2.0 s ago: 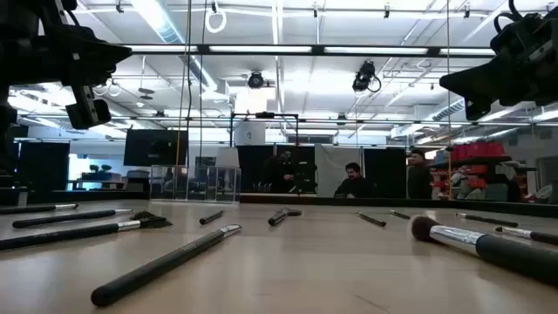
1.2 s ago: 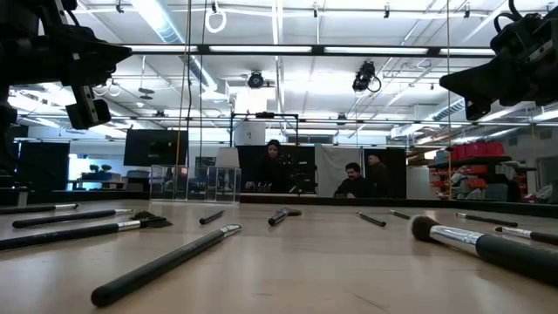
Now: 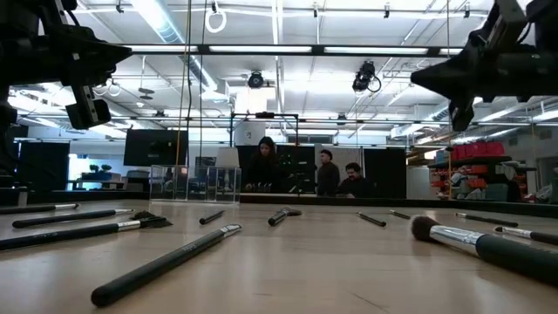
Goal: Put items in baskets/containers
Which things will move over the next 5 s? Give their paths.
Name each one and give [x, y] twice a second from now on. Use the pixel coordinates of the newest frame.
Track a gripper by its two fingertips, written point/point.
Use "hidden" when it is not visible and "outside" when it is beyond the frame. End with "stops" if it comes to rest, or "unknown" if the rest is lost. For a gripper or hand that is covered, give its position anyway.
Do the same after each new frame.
thin black detail brush: [400, 215] [400, 215] [400, 215] [400, 215] [400, 215] [400, 215] [402, 215] [414, 214] [399, 203] [361, 136] [349, 61]
robot's left gripper: [130, 53]/[130, 53] [130, 53]/[130, 53] [130, 53]/[130, 53] [132, 55]/[132, 54] [131, 54]/[131, 54] [131, 54]/[131, 54] [142, 64]/[142, 64] [149, 70]/[149, 70] [160, 83]/[156, 76] [188, 79]/[181, 64] [297, 73]/[294, 59]
robot's right gripper: [409, 79]/[409, 80] [405, 110]/[402, 119] [391, 178]/[402, 184] [388, 221]/[402, 220] [395, 223]/[405, 223] [389, 220]/[398, 220] [394, 223]/[403, 223] [400, 225]/[401, 225] [378, 208]/[378, 208] [333, 123]/[333, 123] [331, 39]/[331, 39]

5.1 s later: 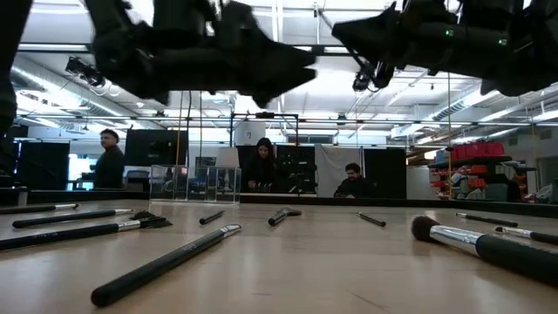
thin black detail brush: [348, 46] [349, 38] [342, 51] [323, 82] [232, 118] [186, 150] [173, 166] [174, 171] [175, 175] stops
robot's left gripper: [319, 73]/[319, 59] [361, 49]/[364, 33] [361, 46]/[361, 44] [328, 94]/[328, 93] [240, 124]/[241, 124] [188, 145]/[189, 145] [172, 168]/[173, 168] [172, 169]/[174, 169] [171, 167]/[179, 167] [189, 122]/[198, 123] [236, 87]/[240, 83]
robot's right gripper: [333, 27]/[333, 27] [335, 20]/[334, 20] [334, 23]/[334, 23] [342, 28]/[342, 36] [344, 46]/[343, 54] [347, 43]/[345, 51] [347, 39]/[345, 48] [347, 39]/[345, 48] [347, 40]/[345, 48] [345, 51]/[344, 58] [369, 127]/[373, 132]

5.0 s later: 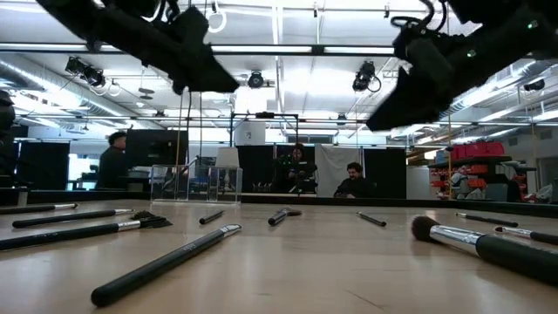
slim black eyeshadow brush: [487, 220] [487, 220] [487, 219] [482, 210] [452, 164] [422, 118] [414, 17] [413, 17] [410, 20] [366, 74] [244, 129]
robot's left gripper: [236, 87]/[240, 83] [268, 82]/[271, 76] [276, 80]/[279, 74] [276, 81]/[279, 76] [277, 83]/[279, 77] [296, 84]/[297, 78] [385, 48]/[392, 29] [408, 12]/[413, 0] [414, 5]/[415, 3] [365, 84]/[366, 83] [231, 126]/[232, 126]
robot's right gripper: [369, 127]/[373, 132] [462, 201]/[481, 204] [457, 224]/[467, 223] [458, 229]/[460, 228] [454, 221]/[454, 221] [386, 102]/[386, 102] outside outside outside outside outside/[409, 2]

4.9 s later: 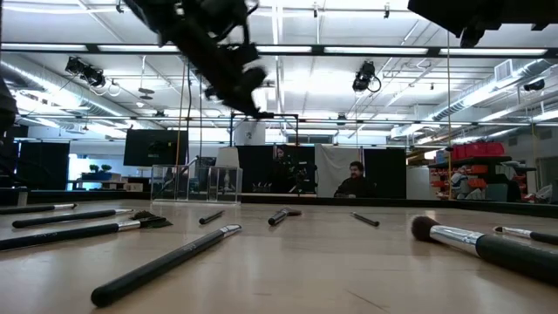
slim black eyeshadow brush: [254, 122] [208, 156] [208, 163] [206, 171] [204, 178] stops
angled blush brush: [282, 216] [282, 216] [282, 216] [282, 216] [282, 216] [282, 216] [282, 216] [282, 216] [282, 216] [266, 213] [262, 211]
small black makeup brush: [212, 217] [212, 217] [212, 217] [212, 217] [212, 217] [212, 217] [212, 217] [212, 217] [212, 217] [212, 217] [127, 214]
robot's left gripper: [255, 119]/[256, 119] [213, 151]/[214, 152] [207, 167]/[208, 167] [200, 170]/[203, 171] [201, 160]/[207, 163] [234, 104]/[239, 103] [264, 105]/[263, 101] [271, 166]/[284, 160] [276, 201]/[293, 198] [269, 216]/[279, 216] [276, 215]/[277, 215]
robot's right gripper: outside/[409, 2] outside/[408, 2] outside/[408, 2] outside/[408, 2] outside/[408, 2] [399, 15]/[399, 26] [395, 30]/[396, 41] [395, 33]/[395, 43] [395, 35]/[395, 45] stops

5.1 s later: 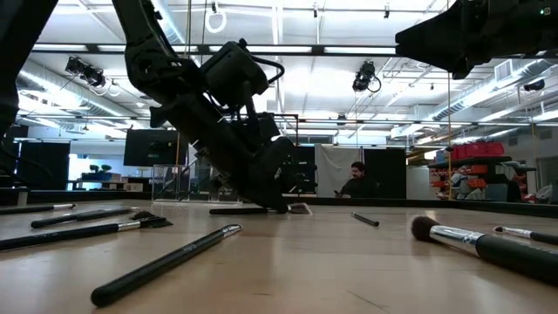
angled blush brush: [262, 210] [302, 143] [330, 56] [330, 53] [333, 70] [341, 77] [340, 74] [341, 76] [286, 107] [236, 140] [239, 160]
small black makeup brush: [106, 214] [52, 213] [31, 211] stops
black brush with silver ferrule: [72, 217] [31, 214] [23, 213] stops
robot's left gripper: [281, 211]/[283, 211] [333, 127]/[334, 126] [341, 39]/[342, 38] [341, 36]/[342, 35] [341, 64]/[345, 53] [334, 78]/[339, 70] [347, 77]/[353, 66] [350, 71]/[351, 70] [280, 100]/[281, 100] [246, 132]/[247, 132] [248, 153]/[250, 153]
robot's right gripper: [395, 38]/[395, 48] [387, 99]/[386, 109] [349, 89]/[352, 101] [303, 62]/[307, 71] [312, 92]/[312, 93] [321, 99]/[322, 100] [321, 97]/[321, 98] [322, 101]/[323, 103] [330, 104]/[333, 108] stops

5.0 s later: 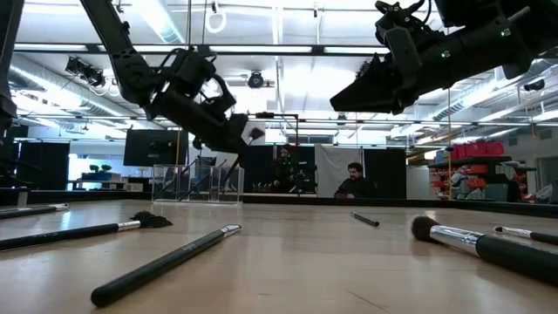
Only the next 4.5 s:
angled blush brush: [239, 160] [233, 168] [232, 175] stops
robot's left gripper: [248, 153]/[250, 153] [239, 165]/[241, 165] [238, 157]/[244, 158] [267, 106]/[271, 103] [281, 103]/[283, 101] [280, 109]/[281, 107] [278, 114]/[279, 113] [278, 114]/[279, 113] [278, 114]/[279, 113] [281, 108]/[281, 106]
robot's right gripper: [330, 103]/[333, 107] [330, 103]/[333, 107] [337, 96]/[339, 100] [419, 122]/[412, 130] outside outside outside outside outside [552, 230]/[552, 229]

